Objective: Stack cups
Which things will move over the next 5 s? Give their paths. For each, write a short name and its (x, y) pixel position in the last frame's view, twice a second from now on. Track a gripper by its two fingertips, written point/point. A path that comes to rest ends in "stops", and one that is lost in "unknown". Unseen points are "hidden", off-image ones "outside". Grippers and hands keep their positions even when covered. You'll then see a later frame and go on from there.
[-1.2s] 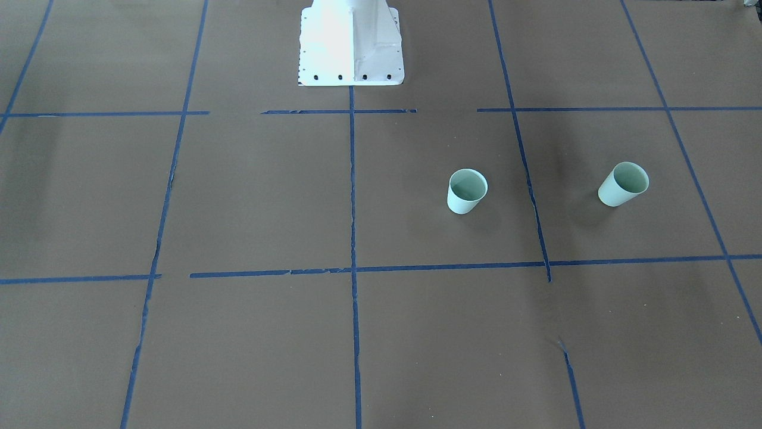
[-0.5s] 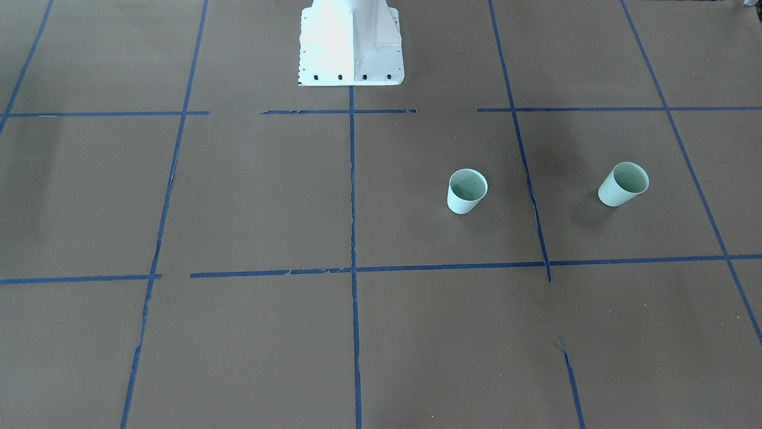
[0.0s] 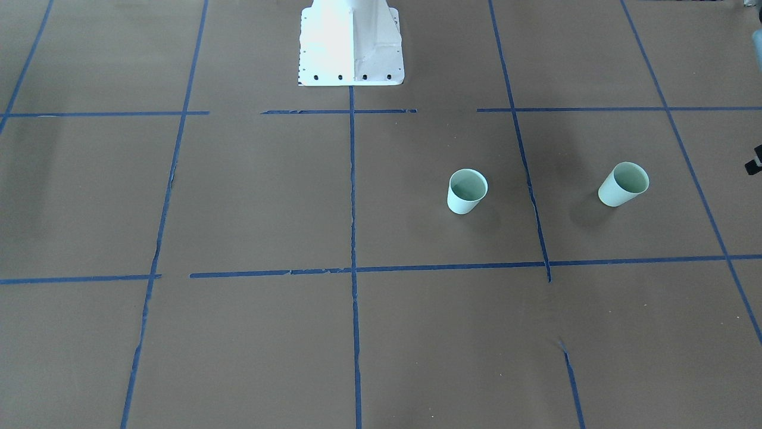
mint green cup: (623, 184) (623, 184) (623, 184) (621, 182) (619, 181) (617, 174) (608, 145) (536, 152) (504, 164) (475, 174) (476, 177)
robot's left gripper: outside/(749, 173) (717, 174)/(677, 175) (675, 180)/(639, 179) (656, 182)/(623, 181) (633, 185)/(628, 185) (629, 168)/(628, 168) (627, 144)/(625, 144) (545, 151)/(544, 151) (492, 165)/(491, 165) (488, 175)/(487, 175) (491, 175)/(488, 175)

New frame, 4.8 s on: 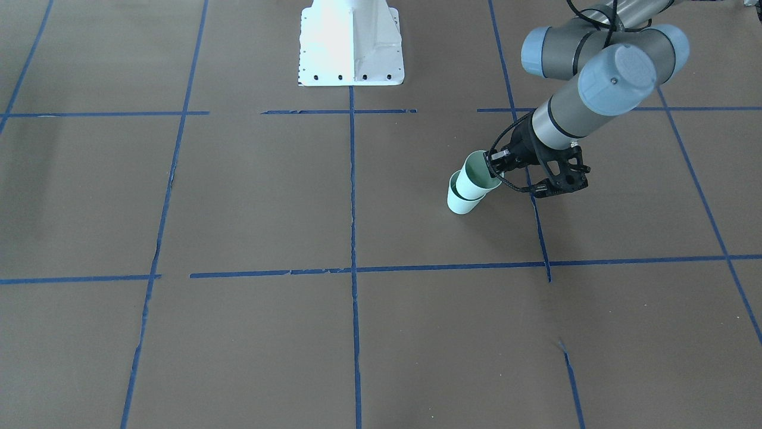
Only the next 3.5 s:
mint green cup: (477, 175) (474, 180) (470, 184) stops
robot's left gripper: (490, 175)/(489, 175) (502, 172)/(483, 175) (562, 177)/(521, 181) (710, 194)/(664, 191) outside outside stops

